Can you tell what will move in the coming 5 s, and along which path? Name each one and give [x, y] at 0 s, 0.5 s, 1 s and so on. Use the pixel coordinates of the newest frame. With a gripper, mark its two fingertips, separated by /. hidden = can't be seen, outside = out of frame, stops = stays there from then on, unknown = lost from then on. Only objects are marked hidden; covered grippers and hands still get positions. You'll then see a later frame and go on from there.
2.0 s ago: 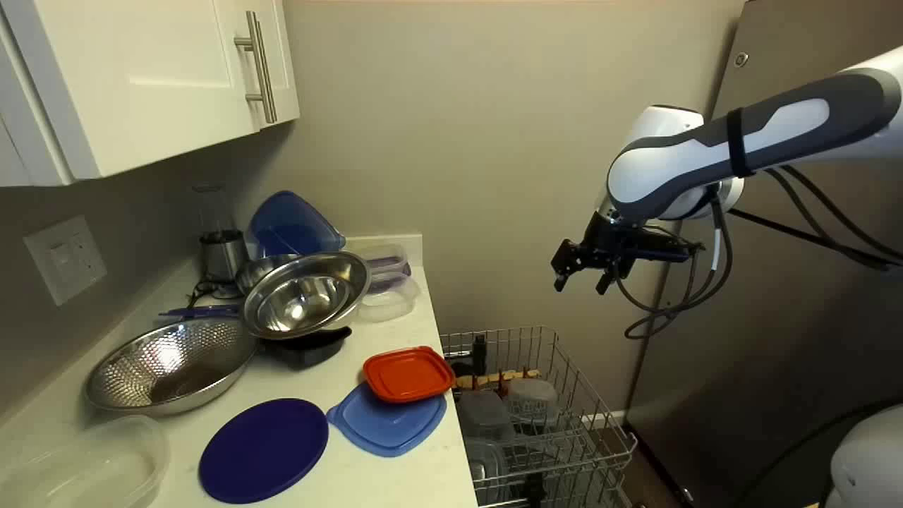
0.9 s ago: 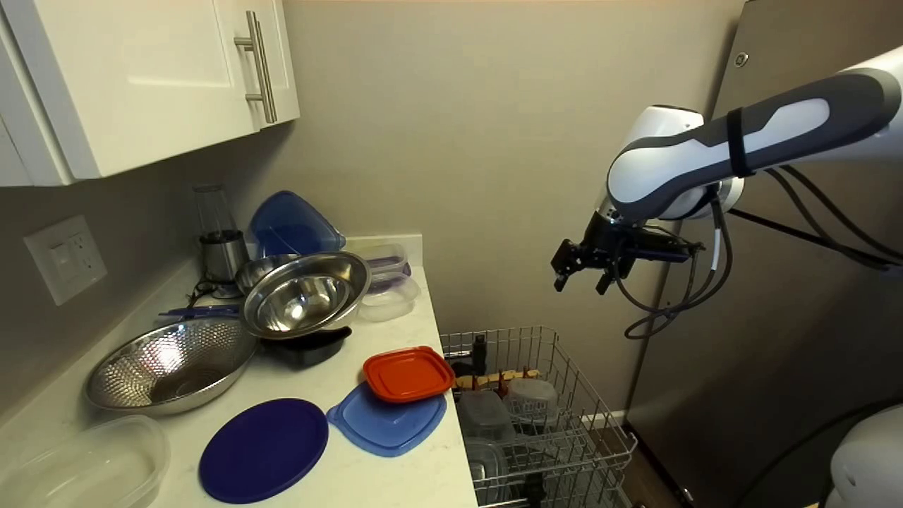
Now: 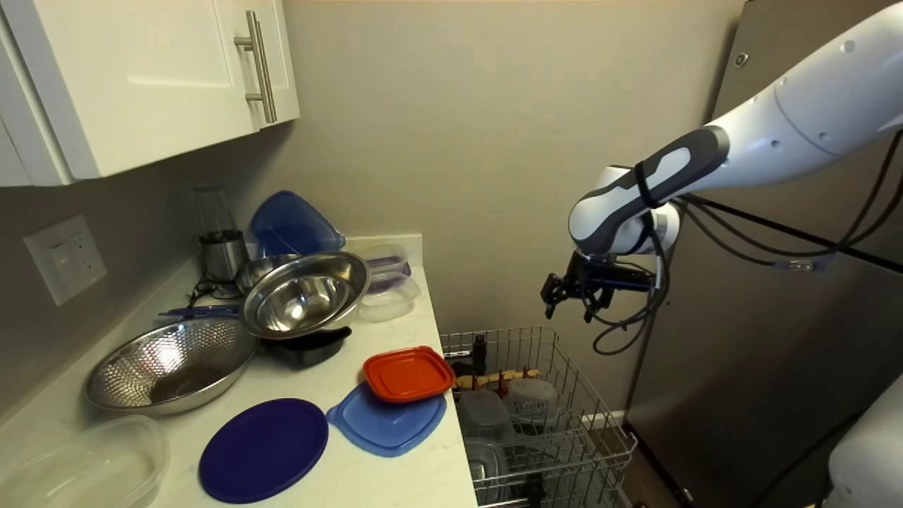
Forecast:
gripper: [585, 320]/[550, 317] [572, 331]/[539, 329] [563, 337]/[532, 336] [561, 340]/[529, 339] [561, 346]/[530, 345] [557, 352]/[528, 353] [557, 353]/[528, 355] [557, 353]/[528, 355] [540, 364]/[514, 366] [522, 398]/[500, 397] [514, 430]/[498, 426]

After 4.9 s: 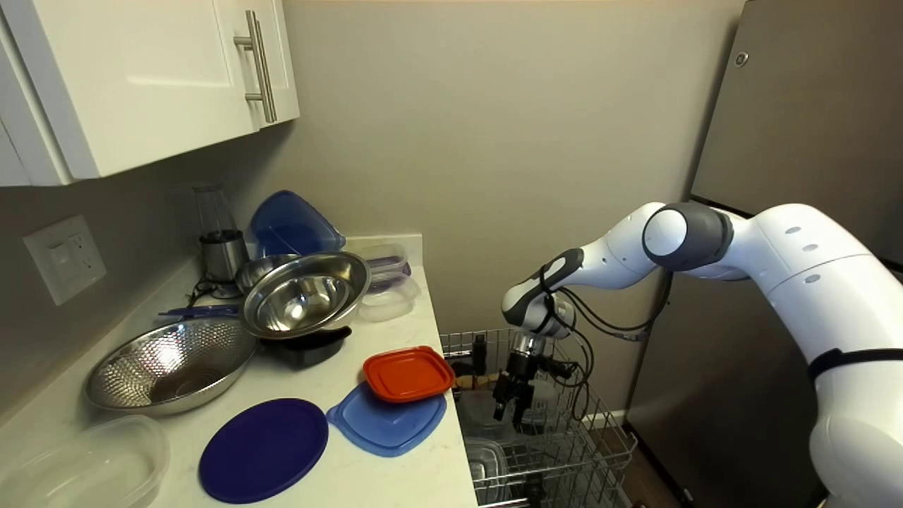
gripper: [517, 423]/[499, 420] [511, 437]/[495, 432] [501, 445]/[485, 441] [500, 455]/[483, 455] [506, 451]/[488, 457] [504, 435]/[488, 445] [506, 430]/[489, 440] [509, 434]/[493, 447] [507, 436]/[492, 449] [501, 444]/[487, 459] [498, 444]/[485, 461]

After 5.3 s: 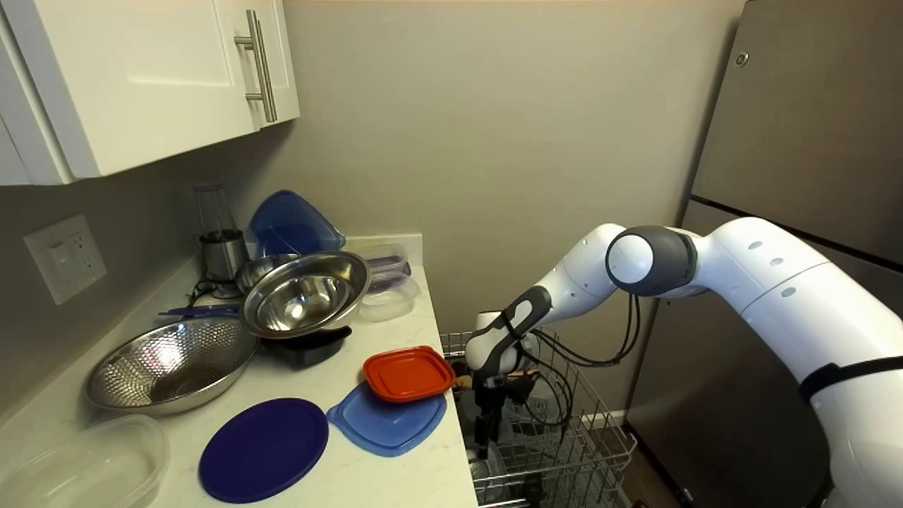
gripper: [495, 442]/[485, 457] [496, 441]/[491, 448] [494, 441]/[491, 447] [482, 444]/[479, 451] [473, 443]/[470, 451] [469, 441]/[472, 449] [466, 440]/[474, 448] [465, 440]/[482, 445] [466, 442]/[487, 443] [471, 447]/[495, 442] [474, 448]/[498, 442]

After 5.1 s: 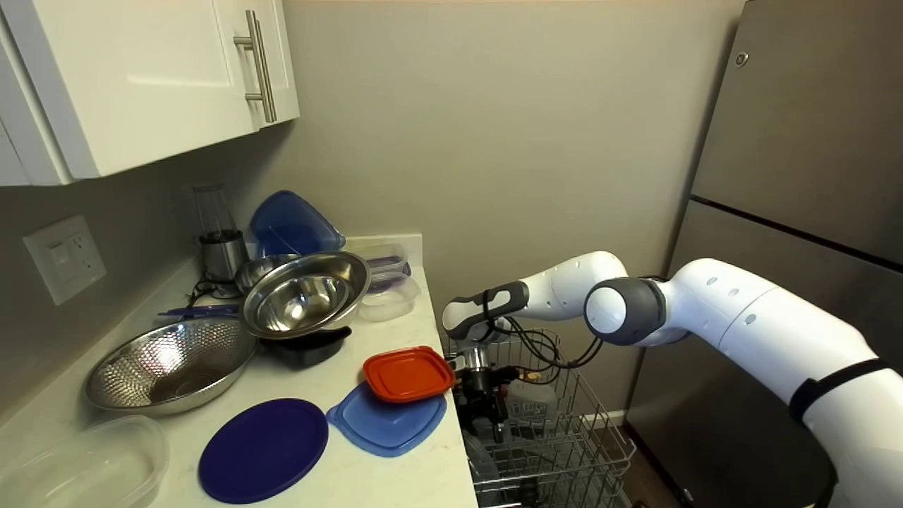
gripper: [476, 448]/[500, 443] [484, 449]/[507, 444] [482, 440]/[499, 443] [488, 436]/[497, 443] [486, 435]/[490, 444] [478, 437]/[484, 445] [474, 442]/[484, 447] [477, 452]/[488, 456] [480, 455]/[488, 459] [481, 458]/[485, 460] [485, 449]/[486, 450]

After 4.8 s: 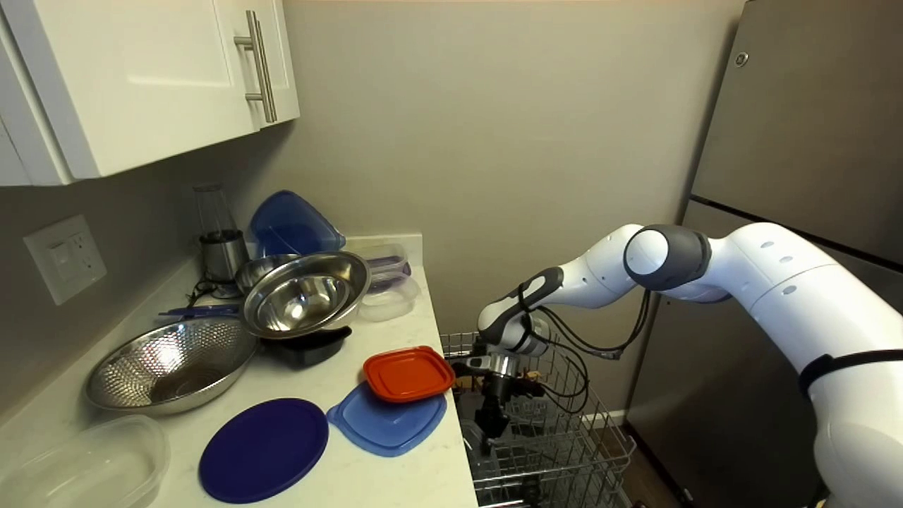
clear plastic container: [476, 457] [474, 443] [463, 428] [449, 405] [452, 395] [469, 388] [485, 380] [490, 373] [491, 353] [488, 346] [490, 341]
gripper: [485, 454]/[486, 455] [486, 444]/[487, 444] [475, 432]/[476, 432] [462, 408]/[462, 409] [470, 400]/[470, 400] [494, 390]/[494, 391] [500, 379]/[500, 379] [496, 369]/[495, 370] [490, 346]/[489, 347] [478, 338]/[477, 340] [474, 341]/[473, 342]

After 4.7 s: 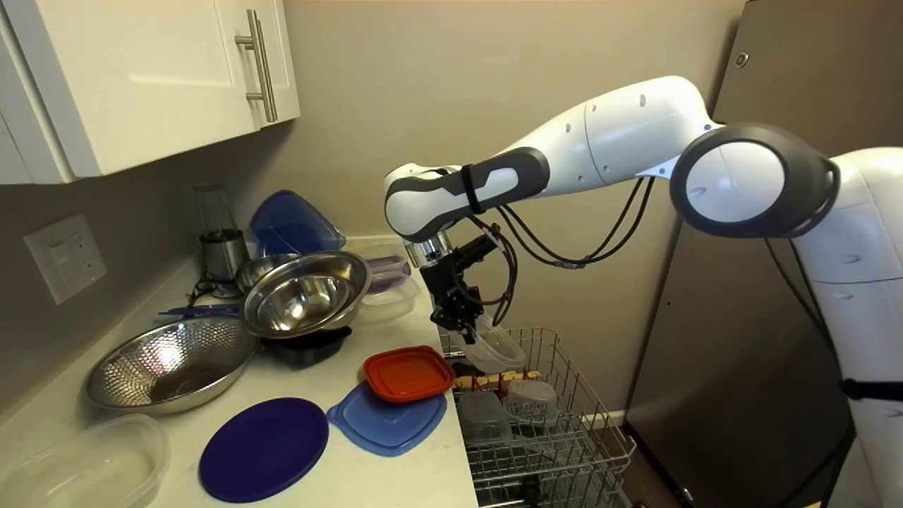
clear plastic container: [488, 344] [492, 339] [492, 330] [490, 327] [490, 327] [496, 313] [502, 298] [473, 270] [443, 243] [430, 248] [430, 255]
gripper: [475, 340]/[473, 342] [475, 340]/[474, 342] [473, 333]/[471, 335] [472, 330]/[471, 332] [472, 330]/[471, 332] [471, 330]/[470, 332] [484, 309]/[484, 311] [466, 268]/[466, 270] [429, 251]/[429, 253] [411, 246]/[411, 248] [429, 259]/[428, 261]

